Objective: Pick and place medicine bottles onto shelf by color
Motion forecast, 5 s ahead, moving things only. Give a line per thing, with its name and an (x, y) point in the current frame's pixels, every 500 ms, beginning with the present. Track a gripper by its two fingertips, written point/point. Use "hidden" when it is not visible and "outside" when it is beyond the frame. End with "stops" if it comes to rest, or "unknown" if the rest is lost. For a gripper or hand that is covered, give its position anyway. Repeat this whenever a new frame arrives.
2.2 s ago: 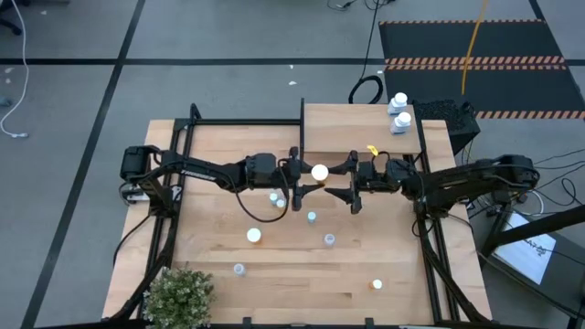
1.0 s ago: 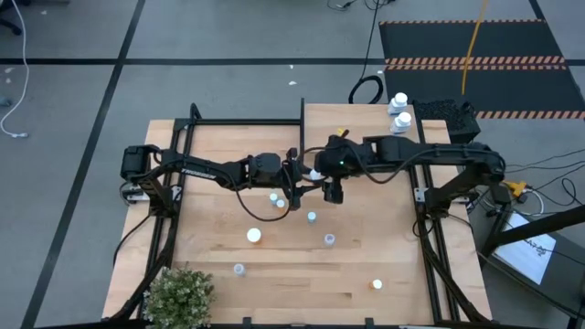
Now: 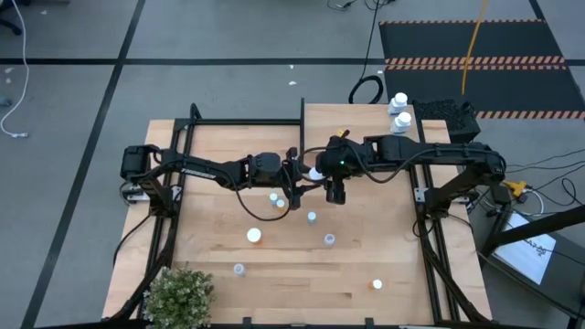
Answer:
amber pill bottle with white cap: (316, 177) (316, 177) (316, 177) (317, 177) (322, 173) (338, 151) (360, 103) (376, 87) (372, 93) (371, 101) (371, 104)
robot's right gripper: (316, 182)/(318, 168) (316, 182)/(318, 167) (316, 182)/(317, 168) (316, 182)/(317, 168) (321, 181)/(322, 167) (339, 158)/(342, 144) (359, 104)/(367, 93) (374, 86)/(384, 79) (367, 93)/(377, 86) (366, 104)/(376, 97) (366, 104)/(376, 97)

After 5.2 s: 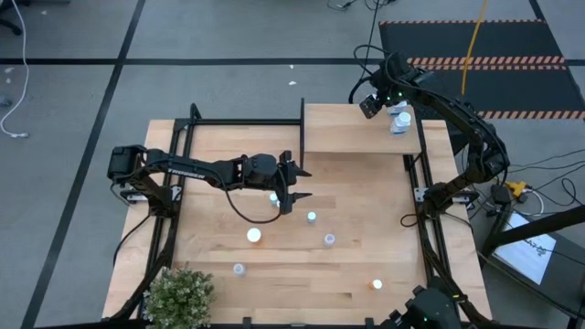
robot's left gripper: (311, 176)/(311, 194) (311, 176)/(311, 194) (311, 176)/(311, 194) (311, 176)/(311, 194) (311, 176)/(312, 194) (303, 189)/(303, 209) (278, 217)/(279, 237) (251, 222)/(254, 242) (250, 223)/(254, 246) (250, 224)/(253, 243) (253, 224)/(256, 240)
robot's right gripper: (366, 104)/(376, 97) (366, 104)/(376, 98) (366, 105)/(376, 98) (366, 101)/(378, 92) (357, 115)/(368, 103) (341, 173)/(346, 158) (335, 204)/(336, 187) (334, 210)/(334, 194) stops

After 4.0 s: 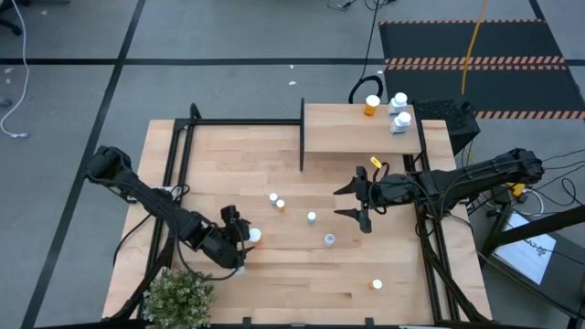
robot's left gripper: (250, 223)/(254, 246) (250, 224)/(253, 243) (253, 224)/(256, 240) (257, 227)/(258, 240) (263, 224)/(265, 237) (261, 222)/(263, 235) (260, 223)/(262, 236) (259, 223)/(261, 241) (249, 223)/(252, 239) (252, 226)/(254, 235) (259, 227)/(261, 236)
robot's right gripper: (334, 211)/(334, 194) (334, 211)/(334, 194) (334, 211)/(334, 194) (334, 211)/(334, 194) (320, 210)/(321, 193) (291, 218)/(292, 202) (272, 228)/(274, 213) (265, 229)/(268, 214) (261, 229)/(262, 211) (257, 232)/(259, 214) (263, 235)/(264, 217)

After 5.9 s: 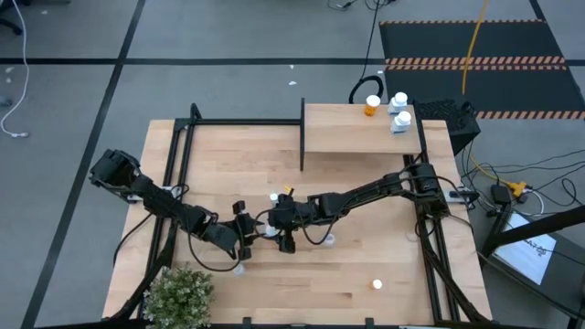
robot's left gripper: (264, 224)/(265, 234) (264, 224)/(265, 233) (265, 224)/(266, 233) (265, 226)/(266, 236) (272, 222)/(274, 243) (273, 222)/(275, 243) (273, 226)/(274, 239) (273, 225)/(274, 237) stops

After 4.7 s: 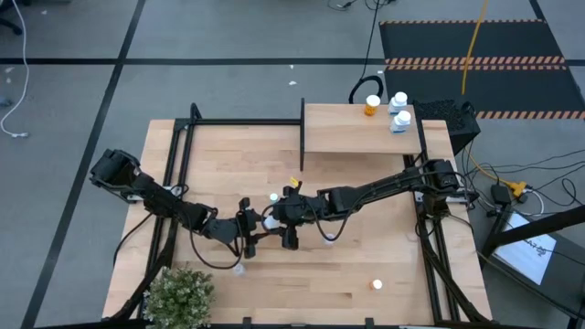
orange pill bottle with white cap: (271, 226) (271, 226) (271, 226) (276, 225) (293, 209) (317, 179) (329, 155) (350, 130) (368, 112) (372, 119) (372, 124)
robot's left gripper: (271, 221)/(273, 233) (272, 221)/(273, 233) (272, 221)/(273, 233) (271, 220)/(273, 238) (271, 220)/(273, 237) (272, 218)/(274, 235) (273, 214)/(276, 231) (274, 209)/(278, 226) stops
robot's right gripper: (269, 229)/(270, 216) (269, 231)/(270, 214) (269, 229)/(270, 216) (275, 231)/(275, 218) (292, 215)/(293, 201) (312, 187)/(314, 173) (326, 160)/(330, 147) (344, 134)/(349, 122) (365, 113)/(373, 102) (367, 121)/(375, 112) (368, 126)/(377, 117)

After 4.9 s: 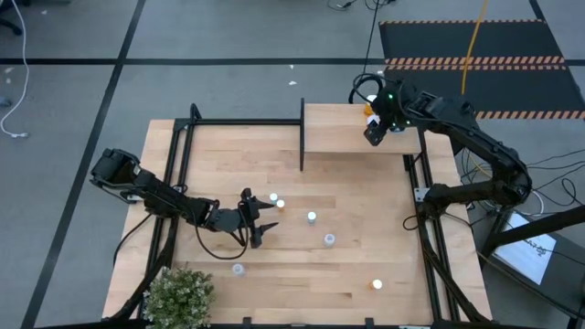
robot's left gripper: (275, 207)/(278, 223) (274, 207)/(278, 223) (274, 207)/(278, 223) (274, 207)/(278, 224) (274, 207)/(278, 224) (274, 207)/(278, 224) (274, 207)/(278, 224) (274, 207)/(278, 224) (273, 211)/(276, 228) (265, 230)/(266, 249) (262, 243)/(263, 262)
robot's right gripper: (367, 125)/(376, 117) (368, 123)/(377, 115) (367, 125)/(376, 117) (369, 123)/(378, 115) (368, 124)/(377, 116) (368, 124)/(377, 116) (365, 122)/(377, 112) (364, 114)/(376, 103) (356, 145)/(364, 130) (345, 196)/(347, 179) (342, 238)/(341, 221)

